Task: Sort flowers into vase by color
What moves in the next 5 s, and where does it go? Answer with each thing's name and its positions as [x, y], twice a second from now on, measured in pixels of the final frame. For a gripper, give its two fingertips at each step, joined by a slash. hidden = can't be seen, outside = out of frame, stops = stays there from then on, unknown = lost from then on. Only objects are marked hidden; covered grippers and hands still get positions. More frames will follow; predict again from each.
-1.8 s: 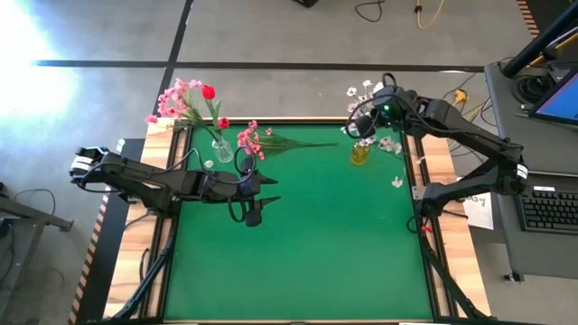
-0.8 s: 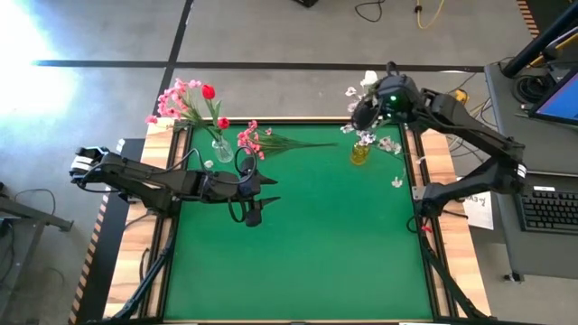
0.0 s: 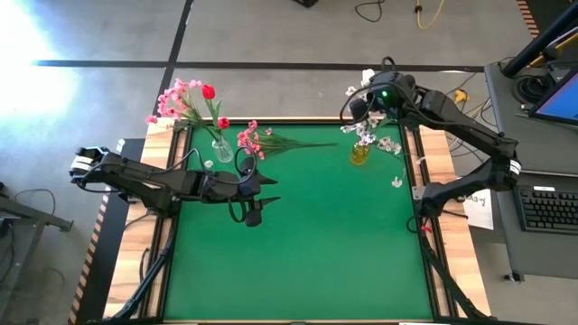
white tulip: [367, 99] [369, 107] [372, 114] [374, 118] [378, 120] [381, 122] stops
robot's left gripper: [277, 184]/[279, 197] [277, 184]/[279, 197] [277, 184]/[279, 197] [277, 184]/[279, 197] [277, 184]/[279, 197] [277, 184]/[279, 197] [272, 189]/[273, 202] [252, 182]/[253, 196] [235, 167]/[236, 182] [229, 153]/[232, 167] [234, 145]/[238, 161]
robot's right gripper: [369, 91]/[369, 90] [375, 98]/[375, 98] [369, 109]/[370, 109] [369, 112]/[369, 112] [369, 115]/[370, 115] [372, 117]/[384, 112] [374, 105]/[388, 100] [335, 103]/[347, 92] [314, 112]/[325, 99] [307, 126]/[315, 112] [290, 146]/[295, 132]

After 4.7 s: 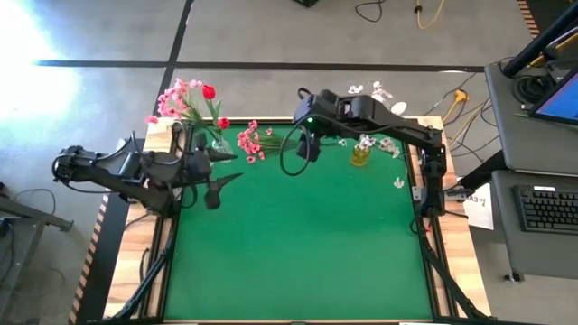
pink flower bunch: [275, 142] [275, 142] [275, 142] [275, 142] [275, 142] [275, 142] [274, 143] [271, 135] [265, 109] [251, 95] [238, 130]
robot's left gripper: [238, 158]/[241, 172] [228, 143]/[233, 158] [224, 142]/[228, 157] [224, 143]/[228, 158] [224, 144]/[228, 159] [225, 144]/[229, 159] [225, 144]/[229, 159] [225, 144]/[229, 159] [224, 142]/[228, 157] [226, 142]/[230, 157] [247, 168]/[248, 184]
robot's right gripper: [303, 134]/[310, 119] [284, 154]/[287, 139] [281, 156]/[284, 141] [279, 154]/[281, 138] [279, 150]/[281, 134] [281, 152]/[282, 138] [281, 153]/[281, 146] [280, 149]/[280, 149] [274, 127]/[274, 127] [264, 108]/[264, 107] [254, 146]/[254, 146]

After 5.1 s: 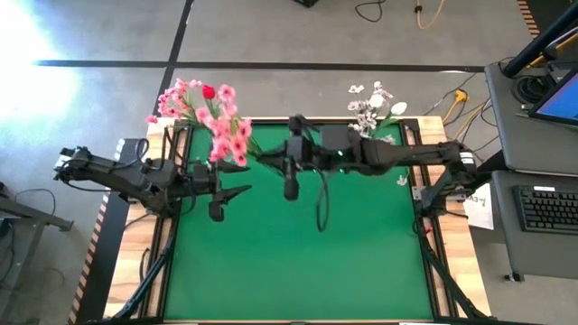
pink flower bunch: [236, 138] [246, 171] [244, 171] [242, 172] [225, 143] [195, 106] [189, 94] [190, 96] [192, 102] [195, 107] [198, 110]
robot's left gripper: [250, 170]/[251, 186] [268, 180]/[268, 197] [278, 187]/[279, 199] [273, 190]/[273, 190] [246, 156]/[246, 156] [214, 123]/[214, 123] [210, 109]/[210, 109] [211, 110]/[211, 110] [212, 115]/[212, 115] [215, 118]/[215, 118] [216, 123]/[216, 123]
robot's right gripper: [258, 155]/[258, 154] [263, 189]/[263, 189] [262, 193]/[262, 192] [262, 189]/[263, 181] [273, 183]/[277, 165] [276, 183]/[281, 166] stops

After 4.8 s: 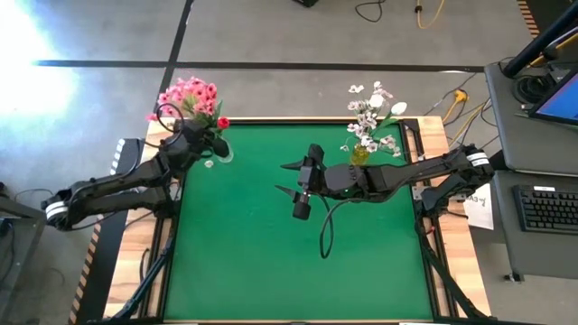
robot's left gripper: [217, 121]/[217, 121] [215, 123]/[216, 123] [215, 123]/[222, 126] [208, 126]/[219, 131] [202, 131]/[217, 139] [194, 134]/[208, 142] [197, 138]/[211, 148] [192, 152]/[204, 162] [216, 162]/[215, 180] [217, 207]/[211, 232] [213, 215]/[209, 237]
robot's right gripper: [277, 185]/[281, 167] [277, 185]/[281, 167] [277, 185]/[281, 167] [276, 184]/[281, 167] [276, 184]/[281, 167] [276, 184]/[281, 166] [276, 184]/[281, 166] [276, 185]/[281, 167] [298, 177]/[302, 159] [332, 181]/[334, 162] [350, 182]/[351, 164]

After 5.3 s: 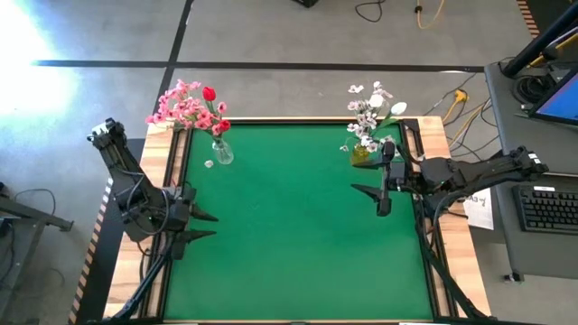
robot's left gripper: [217, 221]/[215, 233] [226, 221]/[226, 221] [230, 209]/[230, 209] [229, 203]/[229, 203] [225, 196]/[225, 196] [225, 197]/[225, 197] [225, 189]/[225, 189] stops
robot's right gripper: [352, 183]/[353, 165] [361, 185]/[362, 168] [369, 180]/[370, 163] [396, 169]/[397, 151] [394, 176]/[394, 159] [380, 188]/[380, 171] [377, 182]/[379, 166] [376, 182]/[378, 167] [369, 187]/[371, 172] [364, 180]/[368, 166] [364, 186]/[365, 173]

